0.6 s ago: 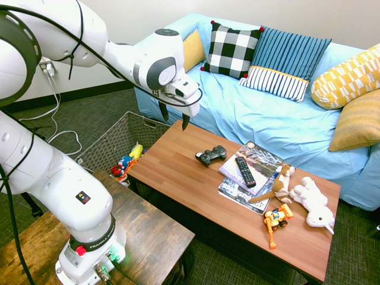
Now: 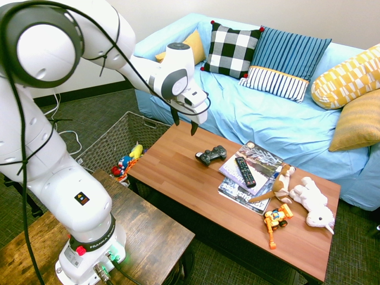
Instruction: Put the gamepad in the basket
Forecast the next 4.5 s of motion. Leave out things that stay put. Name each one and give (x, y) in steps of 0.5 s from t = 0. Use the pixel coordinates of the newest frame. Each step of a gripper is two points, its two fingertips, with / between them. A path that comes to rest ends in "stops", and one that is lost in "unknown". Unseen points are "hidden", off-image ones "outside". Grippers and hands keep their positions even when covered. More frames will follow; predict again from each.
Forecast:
black gamepad: (211, 155) (211, 155) (211, 155) (211, 155) (210, 155) (209, 155) (199, 142) (170, 118) (140, 119) (127, 127)
gripper: (192, 133)/(178, 124) (206, 140)/(195, 131) (214, 151)/(204, 142) (218, 159)/(210, 149) (218, 160)/(209, 150) (216, 161)/(209, 153) (211, 150)/(205, 144) (175, 115)/(167, 111) (143, 117)/(136, 114) (131, 132)/(124, 130)

